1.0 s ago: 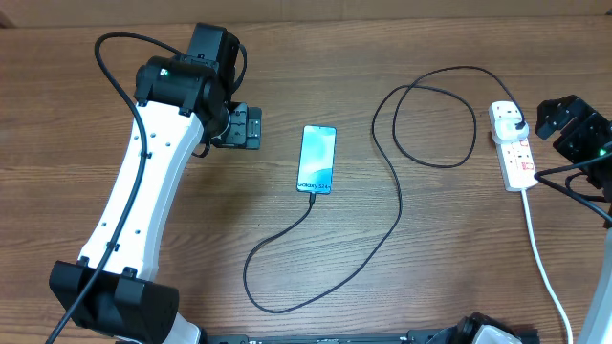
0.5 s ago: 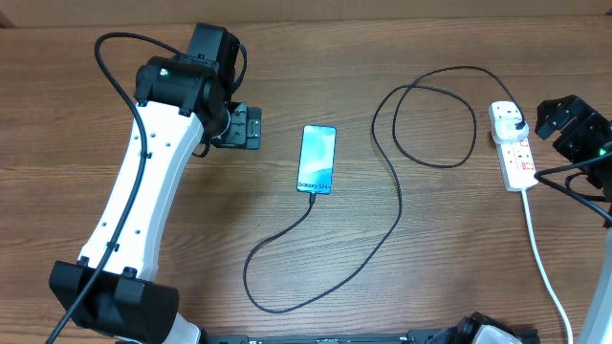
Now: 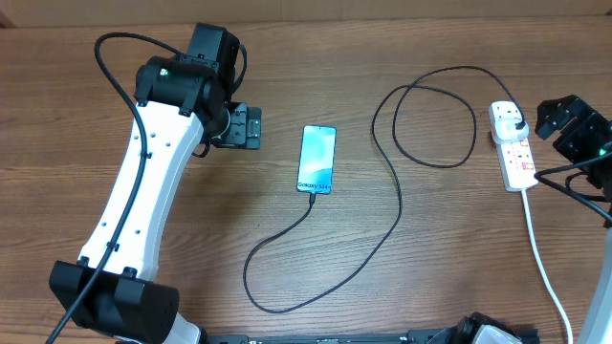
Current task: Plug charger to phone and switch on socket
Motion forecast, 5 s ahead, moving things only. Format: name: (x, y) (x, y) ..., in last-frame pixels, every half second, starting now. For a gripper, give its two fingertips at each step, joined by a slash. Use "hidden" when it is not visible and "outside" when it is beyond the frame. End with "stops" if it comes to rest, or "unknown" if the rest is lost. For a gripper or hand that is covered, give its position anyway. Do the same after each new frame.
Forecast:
robot's left gripper: (195, 139)/(248, 139) (196, 134)/(249, 135) (188, 103)/(245, 102) (150, 120)/(207, 119) (136, 175)/(192, 175) (151, 198)/(201, 194) (149, 206)/(200, 200) stops
robot's right gripper: (543, 108)/(586, 140) (543, 108)/(586, 140) (543, 108)/(586, 140) (543, 108)/(586, 140) (543, 108)/(586, 141) (543, 108)/(586, 141) (543, 108)/(586, 141) (543, 108)/(586, 141) (543, 108)/(586, 141) (543, 108)/(586, 141) (520, 101)/(567, 124)

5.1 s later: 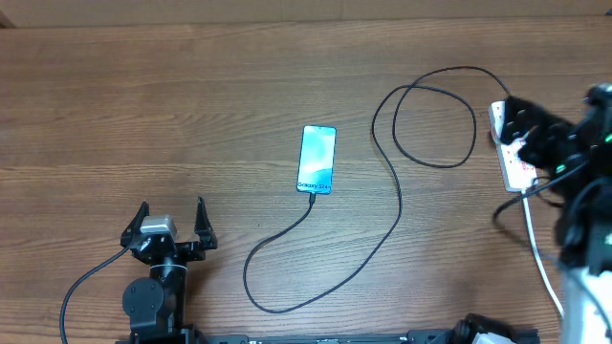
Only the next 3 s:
robot's right gripper: (501, 104)/(549, 121) (432, 161)/(478, 153) (428, 192)/(473, 184) (434, 194)/(480, 190) (427, 199)/(477, 188) stops

